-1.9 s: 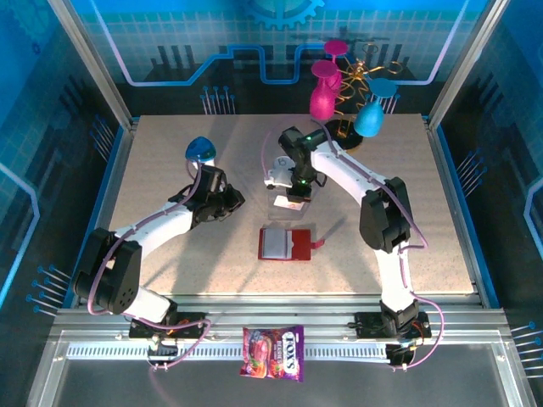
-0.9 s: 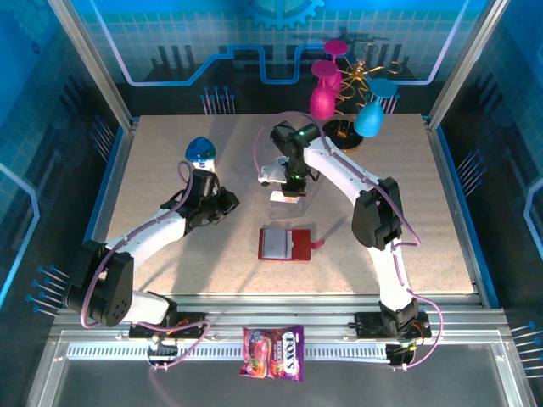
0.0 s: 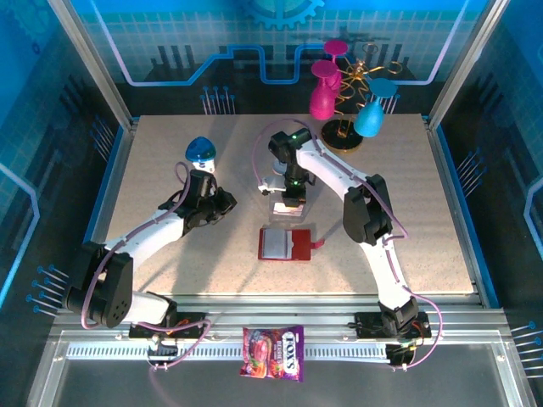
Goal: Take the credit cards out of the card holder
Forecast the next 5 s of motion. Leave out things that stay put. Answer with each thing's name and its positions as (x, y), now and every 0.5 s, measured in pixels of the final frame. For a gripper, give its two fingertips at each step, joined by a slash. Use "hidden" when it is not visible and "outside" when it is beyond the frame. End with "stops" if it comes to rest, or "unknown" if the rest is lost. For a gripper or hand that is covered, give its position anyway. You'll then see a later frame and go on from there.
robot's left gripper: (231, 204)/(234, 202) (232, 203)/(234, 201) (233, 203)/(235, 201) (233, 203)/(235, 201) (233, 203)/(236, 201) (245, 213)/(247, 211) (262, 231)/(263, 230) (260, 240)/(261, 240) stops
robot's right gripper: (291, 207)/(291, 207) (289, 211)/(289, 206) (288, 198)/(288, 193) (288, 203)/(288, 197) (287, 202)/(288, 194) (285, 195)/(290, 188) (278, 225)/(283, 226) (273, 241)/(278, 243) (274, 245)/(281, 247) stops

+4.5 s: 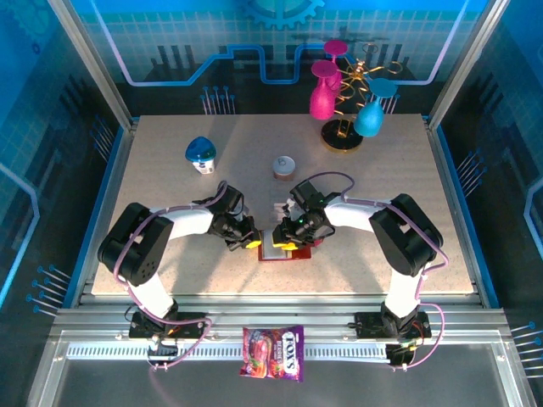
robot's left gripper: (259, 243)/(259, 243) (259, 243)/(259, 243) (258, 240)/(259, 240) (268, 234)/(272, 231) (268, 238)/(273, 235) (270, 240)/(275, 237) (274, 237)/(278, 234) (290, 236)/(297, 231) (295, 238)/(305, 233) (285, 238)/(295, 233) (269, 243)/(275, 238)
robot's right gripper: (274, 245)/(282, 247) (276, 245)/(284, 247) (279, 245)/(287, 248) (279, 245)/(286, 248) (279, 245)/(286, 249) (279, 245)/(286, 249) (286, 233)/(293, 236) (305, 226)/(312, 230) (308, 225)/(314, 229) (303, 229)/(309, 233) (287, 242)/(293, 246)

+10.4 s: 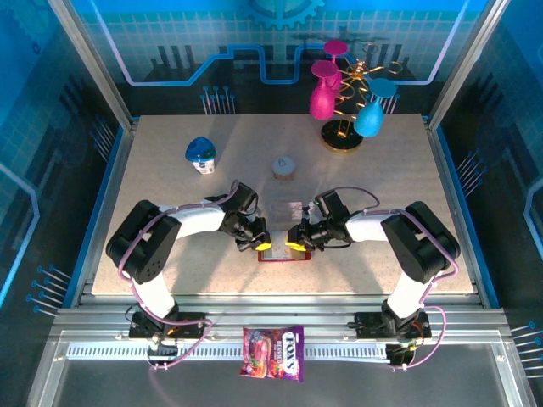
pale pink credit card: (279, 244) (280, 244) (280, 244) (283, 244) (291, 242) (294, 244) (293, 242) (293, 241) (293, 234) (295, 217) (294, 207)
robot's left gripper: (269, 246)/(269, 246) (269, 247)/(269, 246) (269, 247)/(269, 246) (269, 247)/(269, 246) (269, 247)/(269, 246) (269, 247)/(269, 246) (269, 247)/(269, 246) (269, 247)/(269, 246) (265, 245)/(267, 244) (261, 226)/(264, 224) (254, 218)/(257, 216)
robot's right gripper: (286, 242)/(290, 245) (287, 243)/(290, 245) (287, 243)/(289, 244) (290, 243)/(291, 244) (300, 242)/(300, 243) (302, 244)/(302, 245) (301, 242)/(302, 243) (297, 242)/(298, 243) (300, 233)/(300, 234) (299, 214)/(300, 214) (298, 205)/(298, 204)

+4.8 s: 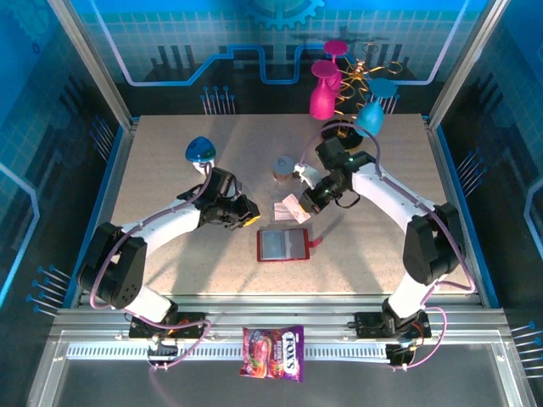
robot's left gripper: (256, 218)/(259, 216) (250, 216)/(253, 214) (248, 216)/(251, 213) (247, 214)/(250, 211) (247, 214)/(250, 212) (249, 217)/(252, 214) (255, 225)/(258, 222) (257, 240)/(258, 239) (258, 244)/(258, 243) stops
robot's right gripper: (301, 208)/(302, 208) (290, 201)/(290, 200) (291, 199)/(291, 198) (293, 205)/(293, 204) (293, 206)/(293, 203) (293, 197)/(295, 191) (287, 213)/(291, 211) (284, 234)/(286, 234) (273, 240)/(278, 241) (271, 242)/(278, 243) (271, 244)/(280, 245)

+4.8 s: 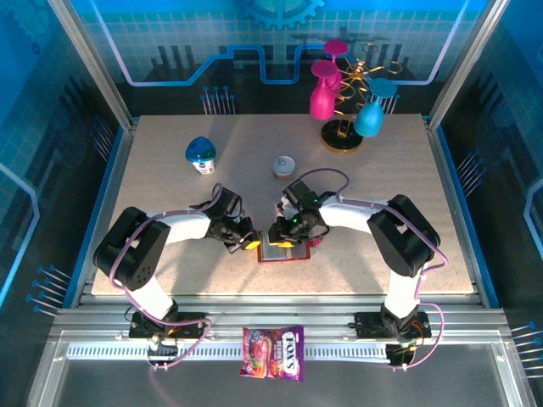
robot's left gripper: (258, 244)/(258, 243) (258, 244)/(258, 243) (258, 243)/(258, 243) (257, 240)/(259, 239) (266, 238)/(270, 235) (266, 241)/(272, 237) (268, 240)/(272, 237) (270, 239)/(274, 236) (280, 231)/(285, 227) (292, 235)/(299, 231) (294, 235)/(302, 230)
robot's right gripper: (271, 243)/(279, 245) (272, 244)/(281, 245) (274, 243)/(283, 245) (277, 243)/(285, 246) (277, 243)/(284, 245) (278, 242)/(285, 245) (278, 242)/(285, 245) (279, 239)/(286, 242) (298, 230)/(306, 234) (312, 229)/(320, 232) (313, 231)/(321, 235)

